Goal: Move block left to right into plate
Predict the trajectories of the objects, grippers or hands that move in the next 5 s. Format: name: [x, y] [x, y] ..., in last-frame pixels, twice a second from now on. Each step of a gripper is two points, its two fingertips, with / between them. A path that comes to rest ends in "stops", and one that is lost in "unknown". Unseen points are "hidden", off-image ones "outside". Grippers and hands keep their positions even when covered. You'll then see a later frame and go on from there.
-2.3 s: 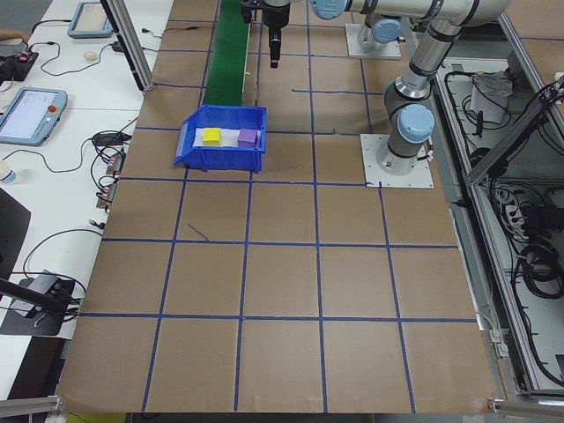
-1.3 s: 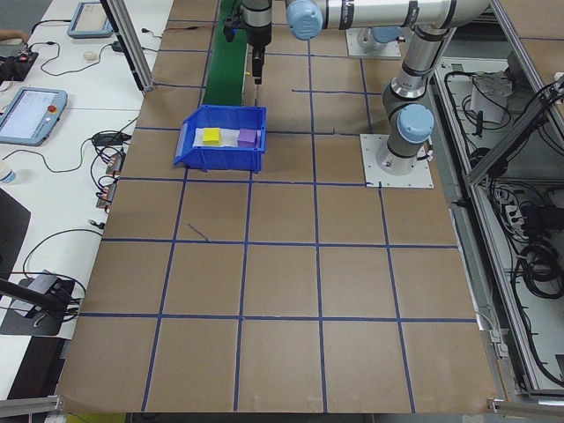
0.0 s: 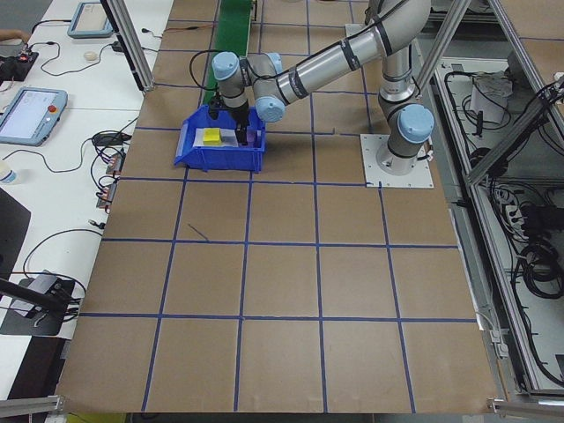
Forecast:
purple block: [248, 138] [238, 126] [229, 113] [221, 95] [217, 80] [221, 86] hidden hidden hidden hidden [226, 62]
robot's left gripper: [245, 143]/[247, 127] [249, 143]/[250, 136] [236, 126]/[237, 119] [224, 90]/[225, 83] [219, 82]/[222, 70] [223, 90]/[227, 74] [221, 84]/[225, 67] [208, 102]/[210, 84] [208, 135]/[207, 117] [212, 144]/[212, 133] [210, 142]/[209, 133]
robot's right gripper: outside outside outside outside outside outside [237, 17]/[241, 10] [224, 29]/[232, 25] [226, 37]/[235, 34] [231, 42]/[240, 39] [230, 42]/[239, 39]

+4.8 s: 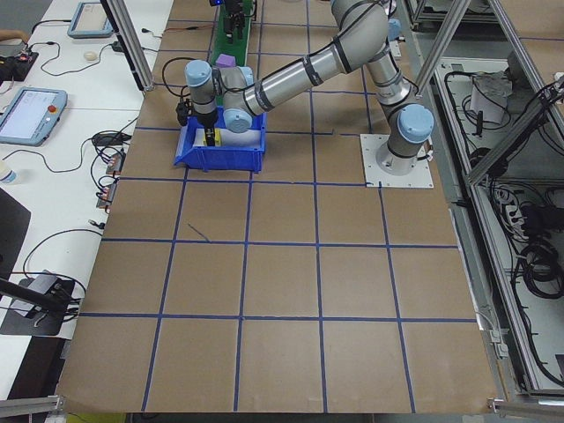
yellow block: [211, 137] [212, 114] [212, 91] [216, 88] [220, 90] [223, 92] [224, 87] [225, 83] [226, 78] [226, 72] [227, 67]
robot's left gripper: [212, 145]/[212, 137] [209, 130]/[209, 122] [212, 95]/[212, 87] [216, 82]/[217, 74] [217, 90]/[219, 78] [222, 99]/[224, 83] [225, 87]/[228, 70] [245, 70]/[247, 54] [263, 70]/[261, 53] [267, 67]/[265, 50] [267, 68]/[267, 50]
robot's right gripper: [231, 43]/[240, 39] [229, 43]/[238, 40] [226, 45]/[235, 42] [225, 46]/[234, 43] [228, 51]/[231, 49] [228, 29]/[228, 25] outside outside outside outside outside

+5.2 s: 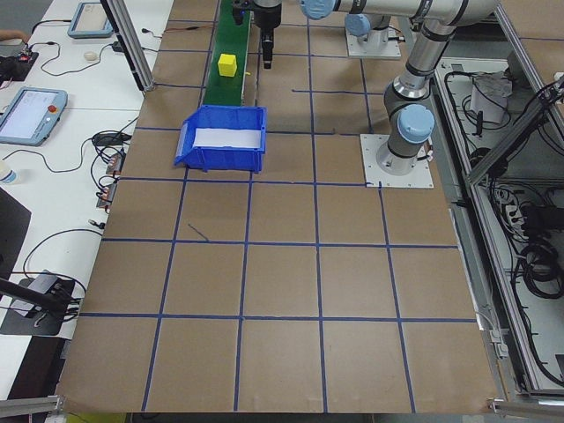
yellow block: [227, 65] [228, 61] [229, 55] [230, 50] [230, 46] [231, 41] [232, 37] [233, 28] [234, 21] hidden hidden
robot's right gripper: outside outside [254, 15]/[254, 4] [250, 28]/[252, 19] [237, 29]/[241, 22] [230, 31]/[235, 25] [230, 34]/[234, 30] [231, 37]/[232, 35] [238, 7]/[237, 3] outside outside

